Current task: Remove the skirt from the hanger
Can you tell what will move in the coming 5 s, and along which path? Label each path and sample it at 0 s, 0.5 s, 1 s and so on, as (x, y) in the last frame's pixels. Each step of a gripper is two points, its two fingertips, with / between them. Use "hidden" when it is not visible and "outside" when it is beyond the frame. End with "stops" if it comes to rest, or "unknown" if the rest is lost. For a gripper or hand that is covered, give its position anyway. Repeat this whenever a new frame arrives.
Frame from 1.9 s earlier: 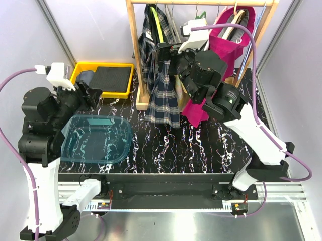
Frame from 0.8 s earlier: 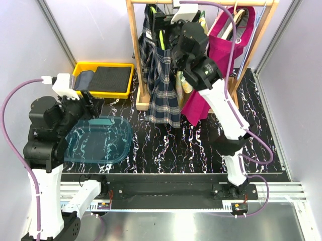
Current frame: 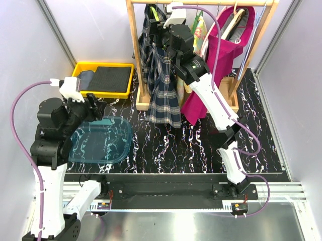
navy plaid skirt: (159, 70) (160, 70) (159, 66) (158, 62) (158, 59) (160, 58) (176, 76) (182, 119) (177, 131) (171, 129) (161, 127)
lime green hanger: (159, 29) (160, 29) (159, 27) (158, 25) (161, 25) (165, 25) (175, 42) (182, 87) (177, 100) (172, 98) (161, 101)
white skirt: (206, 49) (206, 49) (206, 49) (206, 49) (207, 49) (210, 49) stops
pink hanger: (210, 33) (210, 33) (210, 33) (210, 33) (211, 33) (213, 33) (216, 34) stops
magenta pleated skirt: (218, 65) (218, 65) (218, 65) (218, 65) (218, 65) (220, 66) (225, 66) stops
robot's left gripper: (92, 101)/(106, 102) (93, 103)/(106, 103) (91, 103)/(105, 103) (89, 104)/(104, 105) (89, 105)/(104, 106) (88, 106)/(103, 107) (88, 106)/(103, 108) (100, 99)/(118, 106) (114, 98)/(122, 103) (118, 98)/(120, 102) (121, 100)/(121, 100)
robot's right gripper: (146, 30)/(167, 28) (151, 30)/(164, 29) (156, 31)/(160, 31) (155, 27)/(158, 27) (155, 26)/(158, 25) (158, 21)/(162, 20) (176, 44)/(180, 43) (192, 97)/(195, 95) (188, 106)/(189, 104) (187, 104)/(188, 103) (171, 109)/(172, 107)

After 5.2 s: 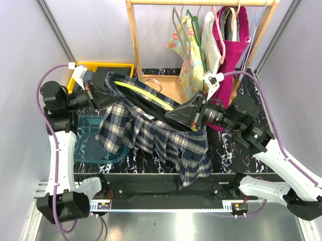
navy plaid skirt: (156, 127) (151, 123) (147, 123) (160, 128) (161, 139) (166, 146) (151, 144) (123, 98) (92, 102) (94, 132) (92, 133)
lime green hanger: (155, 103) (156, 114) (157, 116) (178, 117) (185, 116) (232, 78) (211, 73) (211, 65) (281, 102) (256, 120) (239, 125)
robot's left gripper: (121, 98)/(121, 98) (120, 93)/(120, 93) (121, 97)/(121, 97) (122, 101)/(122, 101) (110, 106)/(110, 106) (107, 115)/(107, 115) (121, 105)/(121, 106) (91, 46)/(91, 47) (36, 44)/(36, 44) (75, 97)/(75, 97) (97, 133)/(102, 139)
robot's right gripper: (164, 114)/(165, 112) (150, 123)/(150, 121) (148, 122)/(149, 120) (176, 122)/(177, 120) (193, 124)/(194, 122) (239, 99)/(241, 97) (211, 88)/(213, 86) (196, 75)/(198, 73) (292, 98)/(294, 99) (255, 113)/(257, 115) (242, 111)/(246, 114)

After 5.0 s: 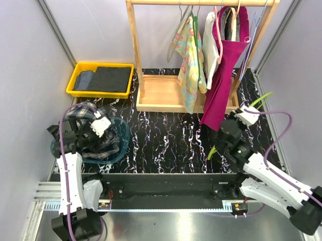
lime green hanger: (238, 126) (217, 137) stops
floral skirt: (191, 60) (191, 60) (191, 60) (191, 60) (191, 60) (191, 60) (191, 60) (189, 58) (185, 53) (188, 54) (189, 48)
dark green hanger: (197, 46) (197, 46) (197, 46) (197, 46) (197, 46) (197, 46) (197, 46) (196, 45) (194, 43) (195, 40) (200, 36)
robot's left gripper: (95, 132)/(104, 142) (76, 96)/(96, 109) (86, 87)/(106, 98) (95, 100)/(112, 110) (96, 102)/(113, 112) (95, 102)/(112, 112) stops
robot's right gripper: (241, 111)/(245, 114) (238, 107)/(250, 117) (226, 53)/(237, 59) (176, 26)/(190, 28) (164, 36)/(181, 35) (182, 23)/(203, 24) (187, 30)/(206, 32) (184, 38)/(201, 41) (191, 43)/(192, 43) (195, 39)/(197, 39) (202, 31)/(204, 30)

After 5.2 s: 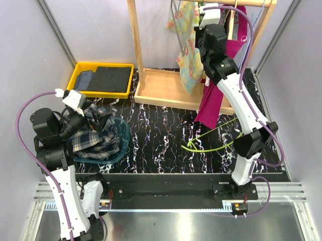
floral skirt: (190, 45) (199, 73) (182, 129) (174, 130) (170, 128) (128, 118) (92, 114) (87, 125) (93, 141) stops
dark green hanger: (202, 34) (212, 60) (200, 108) (191, 108) (192, 106) (223, 110) (259, 124) (259, 132) (233, 129) (227, 134) (232, 137)
white skirt: (210, 47) (217, 52) (207, 44) (210, 50) stops
pink hanger: hidden (225, 35) (217, 32) stops
magenta pleated skirt: (222, 65) (226, 66) (225, 58) (225, 58) (225, 58) (226, 60) stops
robot's left gripper: (92, 102)/(110, 112) (97, 102)/(114, 113) (108, 99)/(121, 111) (117, 95)/(128, 103) (135, 108)/(135, 108) (90, 73)/(90, 73) (55, 64)/(55, 64) (70, 102)/(70, 102) (81, 124)/(82, 124) (82, 122)/(94, 125) (58, 75)/(81, 81)
robot's right gripper: (202, 30)/(204, 30) (210, 63)/(212, 63) (206, 117)/(207, 117) (206, 120)/(206, 119) (204, 116)/(204, 115) (230, 121)/(232, 121) (262, 139)/(264, 140) (250, 133)/(251, 134) (232, 119)/(235, 121) (224, 120)/(232, 129) (232, 72)/(241, 78)

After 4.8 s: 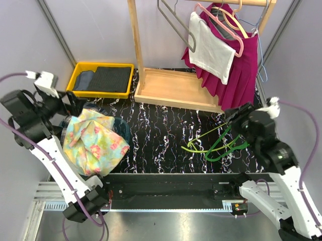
white skirt: (211, 48) (211, 48) (211, 48) (211, 48) (211, 48) (211, 48) (211, 48) (207, 45) (204, 43) (205, 43) (202, 41)
pink hanger: (219, 30) (219, 30) (219, 30) (219, 30) (219, 30) (219, 30) (219, 30) (217, 28) (215, 29) (215, 30) (211, 29)
robot's left gripper: (66, 93)/(86, 99) (68, 78)/(88, 85) (77, 88)/(94, 94) (84, 89)/(98, 91) (83, 88)/(98, 91) (82, 88)/(98, 92) (83, 91)/(99, 95) stops
robot's right gripper: (224, 110)/(233, 118) (229, 25)/(241, 29) (200, 13)/(212, 14) (213, 9)/(223, 11) (203, 26)/(211, 28) (197, 27)/(209, 30) (218, 8)/(235, 11) (217, 29)/(232, 32) (213, 33)/(226, 37) (207, 29)/(220, 32) (210, 28)/(213, 29)

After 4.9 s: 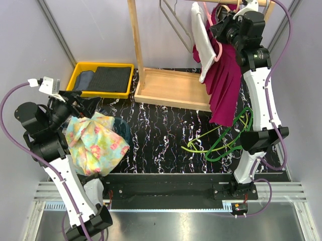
white skirt: (203, 41) (198, 39) (200, 38) (201, 42) (201, 70) (195, 111) (185, 121) (177, 115) (168, 110) (121, 97) (74, 114)
pink hanger: (212, 30) (209, 27) (211, 27) (213, 30) (213, 57) (210, 100) (202, 109) (194, 102) (189, 95) (209, 109) (233, 125)
robot's left gripper: (81, 91)/(99, 96) (81, 91)/(99, 96) (83, 92)/(100, 97) (84, 94)/(102, 100) (90, 94)/(105, 100) (124, 102)/(132, 110) (135, 103)/(140, 108) (140, 102)/(143, 108) (143, 108)/(143, 108) (73, 69)/(73, 69) (64, 84)/(64, 84)
robot's right gripper: (210, 28)/(214, 29) (210, 26)/(211, 26) (207, 23)/(208, 23) (214, 20)/(216, 20) (219, 62)/(221, 62) (225, 112)/(226, 111) (218, 116)/(219, 115) (214, 107)/(214, 106) (206, 100)/(207, 100) (221, 116)/(222, 115) (242, 128)/(243, 128)

